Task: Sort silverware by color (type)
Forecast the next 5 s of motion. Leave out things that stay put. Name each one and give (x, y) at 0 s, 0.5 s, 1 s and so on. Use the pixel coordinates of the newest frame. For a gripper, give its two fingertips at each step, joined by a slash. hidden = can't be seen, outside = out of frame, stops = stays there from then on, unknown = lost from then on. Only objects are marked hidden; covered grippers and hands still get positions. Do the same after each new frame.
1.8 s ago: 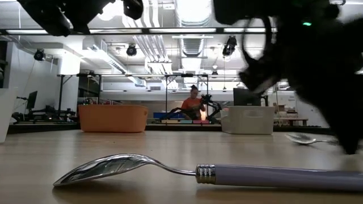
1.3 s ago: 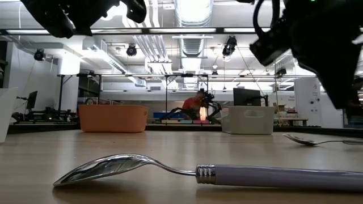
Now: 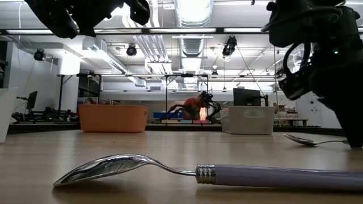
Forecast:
spoon with pale green handle: (333, 142) (321, 124) (293, 105) (243, 82) (192, 58) (181, 49) (187, 43) (191, 37) (187, 37) (172, 39) (171, 38)
robot's left gripper: outside outside outside outside outside (166, 7)/(166, 7) (164, 6)/(164, 6) (165, 33)/(166, 29) (168, 41)/(170, 36) (165, 63)/(169, 61) (161, 68)/(165, 67)
robot's right gripper: outside outside (273, 92)/(274, 93) (215, 59)/(215, 60) (190, 57)/(191, 58) (179, 49)/(179, 49) (190, 42)/(191, 42) (189, 36)/(190, 36) (186, 38)/(186, 38) (171, 40)/(171, 40) (169, 38)/(169, 38)

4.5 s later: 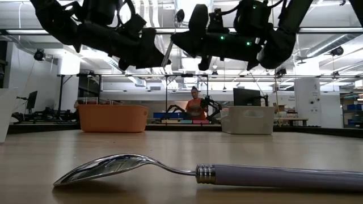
spoon with pale green handle: (172, 39) (171, 38) (171, 39) (170, 40) (170, 40) (160, 41) (162, 47) (168, 54) (168, 57) (174, 63) (182, 84)
robot's left gripper: (165, 63)/(169, 61) (161, 68)/(165, 67) (161, 53)/(164, 50) (169, 60)/(172, 57) (170, 59)/(171, 59) (158, 55)/(159, 54) (148, 69)/(148, 69) (158, 81)/(158, 80) (160, 76)/(160, 76) (161, 79)/(162, 75) (162, 72)/(165, 71)
robot's right gripper: (171, 40)/(171, 40) (169, 38)/(169, 38) (170, 40)/(170, 40) (168, 39)/(169, 40) (168, 40)/(168, 41) (171, 41)/(174, 46) (184, 36)/(183, 40) (183, 34)/(181, 38) (181, 34)/(181, 35) (184, 43)/(184, 44) (196, 72)/(196, 72)

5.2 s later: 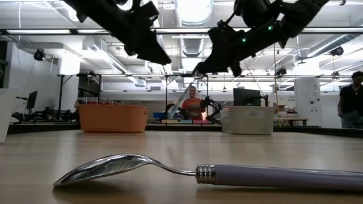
spoon with pale green handle: (184, 95) (182, 78) (181, 71) (182, 72) (167, 76) (128, 84) (113, 98) (108, 107) hidden hidden hidden
robot's left gripper: (165, 65)/(169, 63) (183, 58)/(189, 57) (188, 69)/(195, 73) (187, 73)/(188, 73) (184, 71)/(184, 71) (133, 88)/(133, 88) (118, 104)/(118, 104) (115, 117)/(115, 117) (116, 117)/(116, 117) (137, 89)/(138, 89) (158, 44)/(158, 43)
robot's right gripper: (197, 72)/(197, 72) (201, 57)/(201, 57) (201, 58)/(201, 58) (203, 60)/(203, 60) (202, 58)/(205, 60) (213, 55)/(219, 59) (213, 61)/(219, 65) (212, 64)/(218, 68) (211, 64)/(218, 68) (202, 54)/(206, 60) (200, 40)/(203, 46)

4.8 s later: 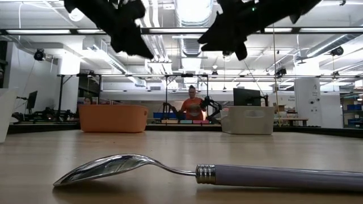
spoon with purple handle: (210, 172) (210, 172) (210, 172) (210, 172) (210, 172) (210, 171) (204, 166) (185, 154) (197, 139) stops
robot's left gripper: (151, 61)/(151, 60) (160, 41)/(160, 39) (166, 32)/(165, 29) outside outside outside outside outside outside (155, 18)/(155, 17) (168, 88)/(168, 89)
robot's right gripper: (197, 44)/(201, 50) (208, 21)/(210, 29) (207, 17)/(208, 26) (197, 61)/(197, 67) (210, 98)/(207, 100) (225, 131)/(215, 126) (248, 191)/(233, 171) (226, 178)/(223, 174) (213, 99)/(213, 99) (218, 87)/(218, 87) (225, 114)/(225, 114)

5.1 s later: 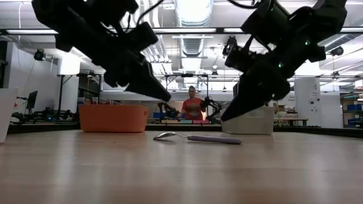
spoon with purple handle: (198, 138) (197, 138) (196, 138) (194, 135) (193, 130) (201, 121) (206, 110) (203, 95) (200, 66) (196, 29) (196, 9)
robot's left gripper: (169, 96)/(169, 97) (172, 126)/(170, 131) (170, 135)/(171, 140) (166, 139)/(166, 140) (160, 133)/(160, 133) (173, 117)/(173, 117) (173, 116)/(173, 116) (174, 70)/(175, 69) (166, 17)/(168, 12) (163, 12)/(164, 5) (177, 3)/outside
robot's right gripper: (223, 119)/(223, 119) (207, 132)/(207, 132) (205, 137)/(205, 136) (204, 132)/(204, 132) (196, 106)/(197, 107) (201, 124)/(202, 125) (200, 124)/(200, 124) (204, 121)/(204, 121) (189, 67)/(189, 67) (190, 32)/(190, 33) (185, 11)/(185, 12)

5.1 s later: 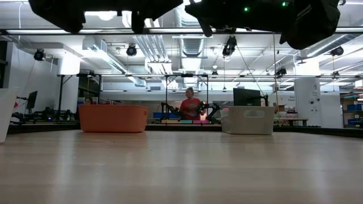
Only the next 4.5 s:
spoon with purple handle: (196, 7) (196, 7) (196, 10) (183, 11) (157, 4) (51, 15) (68, 90) (125, 163) (180, 165) (180, 165)
robot's left gripper: (181, 1)/outside outside outside (188, 2)/(188, 2) outside (59, 25)/(59, 25) outside (23, 41)/(23, 41) (92, 21)/(92, 21) (159, 21)/(159, 21)
robot's right gripper: (185, 11)/(185, 11) (185, 12)/(186, 12) (185, 13)/(186, 14) (185, 21)/(192, 23) (187, 23)/(195, 24) (187, 29)/(195, 28) (187, 34)/(194, 32) (188, 35)/(196, 34) (201, 35)/(208, 35) (245, 32)/(246, 37)

